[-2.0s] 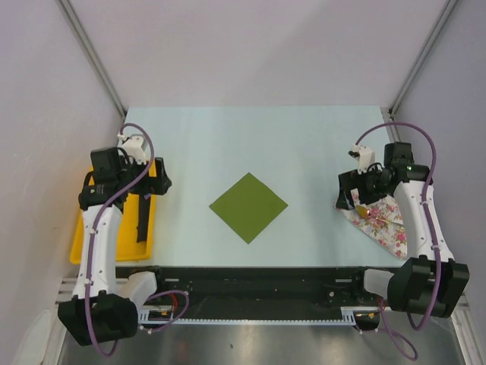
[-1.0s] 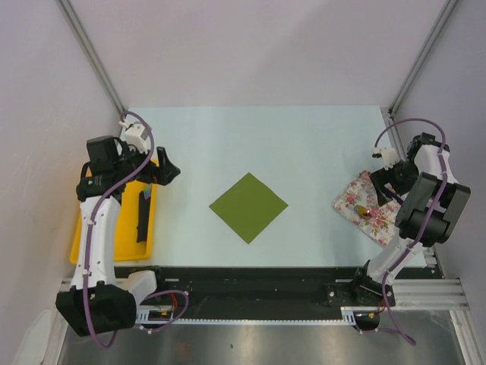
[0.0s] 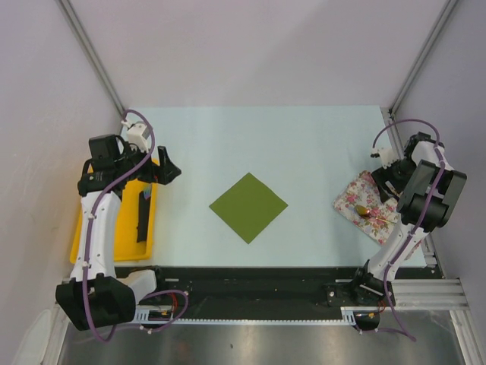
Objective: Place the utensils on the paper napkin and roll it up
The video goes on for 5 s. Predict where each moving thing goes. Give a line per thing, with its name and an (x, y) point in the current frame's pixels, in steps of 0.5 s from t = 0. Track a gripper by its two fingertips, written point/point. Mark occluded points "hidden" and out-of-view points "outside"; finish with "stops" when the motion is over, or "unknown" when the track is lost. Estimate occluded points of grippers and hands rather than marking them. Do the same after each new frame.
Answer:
dark blue knife: (394, 198) (394, 198) (389, 203) (386, 204) (382, 206) (381, 203) (363, 198) (318, 203) (292, 211) hidden (279, 212)
robot's left gripper: (158, 166)/(180, 170) (158, 166)/(180, 170) (159, 166)/(180, 171) (156, 163)/(178, 167) (143, 144)/(169, 152) (167, 143)/(189, 155) (211, 162)/(226, 174) (248, 189)/(257, 199) (264, 205)/(270, 212) (273, 219)/(276, 224) (272, 228)/(272, 228)
robot's right gripper: (383, 201)/(397, 193) (382, 205)/(394, 197) (384, 207)/(389, 203) (386, 205)/(386, 205) (382, 206)/(382, 206) (382, 203)/(382, 203) (364, 194)/(364, 194) (312, 203)/(312, 203) (293, 214)/(293, 214) (286, 215)/(286, 215) (284, 216)/(281, 189)

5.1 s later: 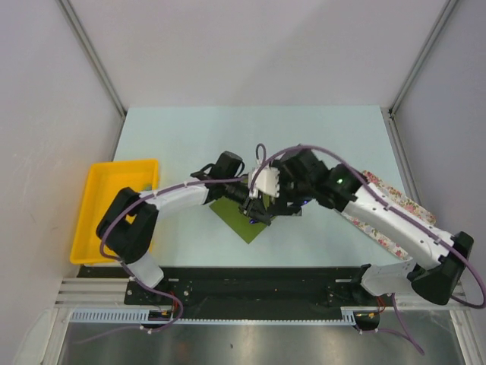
dark blue knife: (279, 212) (264, 170) (246, 157) (250, 167) (250, 163) (250, 162) (251, 161) (247, 169) (247, 181) (249, 191) (252, 193)
robot's left gripper: (270, 222)/(270, 222) (262, 183)/(262, 183) (244, 176)/(244, 176) (251, 185)/(251, 185) (252, 180)/(252, 180) (252, 180)/(252, 180) (253, 178)/(253, 178) (210, 170)/(228, 165) (186, 162)/(208, 160) (183, 165)/(206, 163) (181, 164)/(204, 162)
robot's right gripper: (282, 205)/(284, 175) (282, 156)/(303, 144) (272, 157)/(286, 166) (253, 161)/(263, 167) (247, 164)/(251, 166) (246, 164)/(250, 167) (248, 167)/(248, 167) (246, 170)/(246, 170) (249, 191)/(249, 191) (251, 194)/(251, 194) (253, 194)/(253, 194)

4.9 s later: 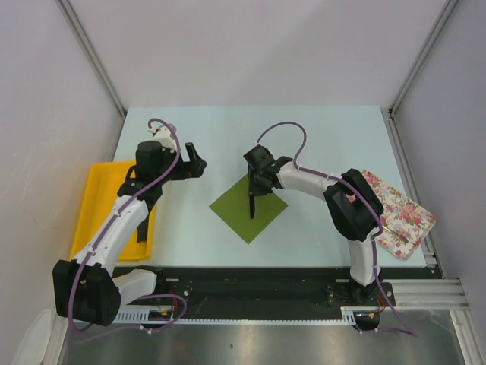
shiny gold spoon: (380, 221) (380, 221) (380, 221) (380, 221) (380, 221) (380, 221) (380, 221) (380, 221) (380, 221) (363, 202) (317, 162)
robot's left gripper: (182, 165)/(204, 163) (180, 165)/(203, 162) (178, 165)/(200, 162) (177, 165)/(200, 162) (192, 155)/(212, 159) (219, 155)/(234, 166) (222, 156)/(236, 169) (223, 157)/(236, 169) (223, 157)/(236, 170) (223, 155)/(237, 165) (222, 148)/(237, 150)
robot's right gripper: (252, 194)/(252, 194) (254, 195)/(254, 195) (252, 195)/(256, 196) (249, 191)/(260, 193) (275, 154)/(293, 154) (364, 190)/(380, 185) (379, 231)/(388, 224) (383, 234)/(390, 228) (384, 231)/(386, 229) (385, 206)/(385, 206) (326, 167)/(326, 167)

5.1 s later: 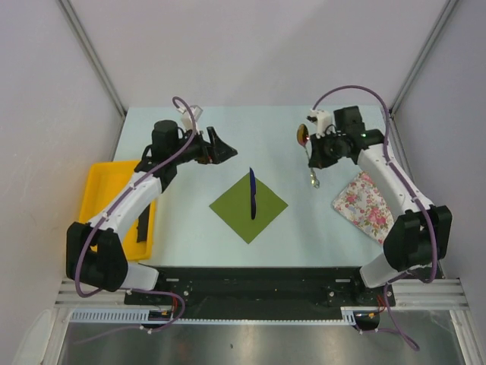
shiny gold spoon: (308, 154) (249, 175) (241, 187) (244, 190) (246, 193) stops
robot's left gripper: (221, 150)/(236, 151) (185, 155)/(200, 148) (179, 160)/(195, 153) (178, 162)/(194, 155) (177, 163)/(193, 156) (177, 164)/(193, 156) (177, 164)/(193, 157) (187, 170)/(200, 170) (221, 195)/(226, 196) stops
robot's right gripper: (310, 165)/(310, 165) (252, 183)/(252, 183) (243, 192)/(243, 192) (245, 195)/(245, 195) (248, 198)/(248, 198) (248, 200)/(249, 200) (246, 201)/(252, 201) (246, 180)/(253, 180) (264, 196)/(264, 195) (258, 196)/(259, 195) (258, 196)/(260, 195)

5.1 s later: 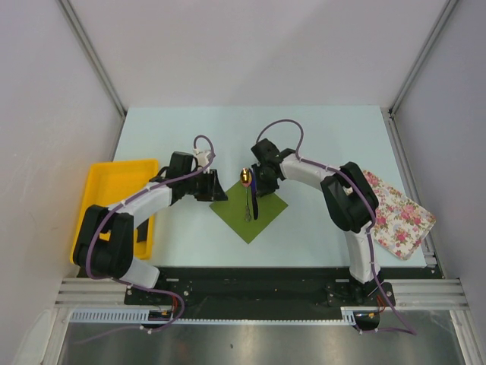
robot's left gripper: (221, 198)/(227, 198) (221, 198)/(228, 198) (220, 197)/(228, 198) (239, 226)/(239, 240) (247, 243)/(245, 250) (252, 238)/(251, 244) (251, 239)/(251, 239) (255, 214)/(255, 214) (249, 209)/(249, 209) (248, 204)/(248, 204) (252, 202)/(252, 204)
robot's right gripper: (257, 196)/(261, 195) (256, 196)/(261, 196) (255, 196)/(261, 196) (260, 189)/(266, 190) (266, 196)/(271, 197) (269, 193)/(274, 195) (272, 192)/(276, 194) (271, 194)/(276, 195) (266, 205)/(272, 208) (260, 213)/(266, 216) (262, 218)/(262, 218)

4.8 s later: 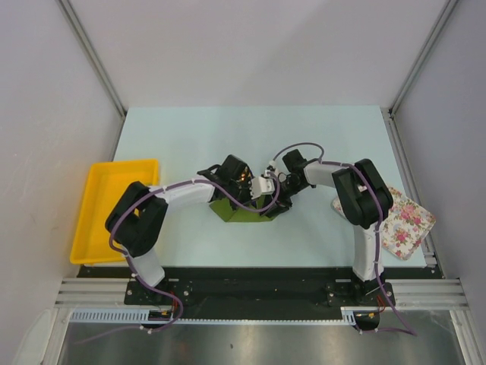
robot's left gripper: (249, 204)/(249, 204) (243, 194)/(247, 201) (238, 203)/(245, 209) (243, 209)/(244, 210) stops
robot's right gripper: (260, 215)/(265, 217) (262, 218)/(262, 218) (263, 218)/(263, 218) (263, 217)/(263, 217) (263, 210)/(265, 211) (260, 219)/(261, 219) (260, 218)/(261, 218) (264, 202)/(265, 202) (260, 204)/(263, 205) stops

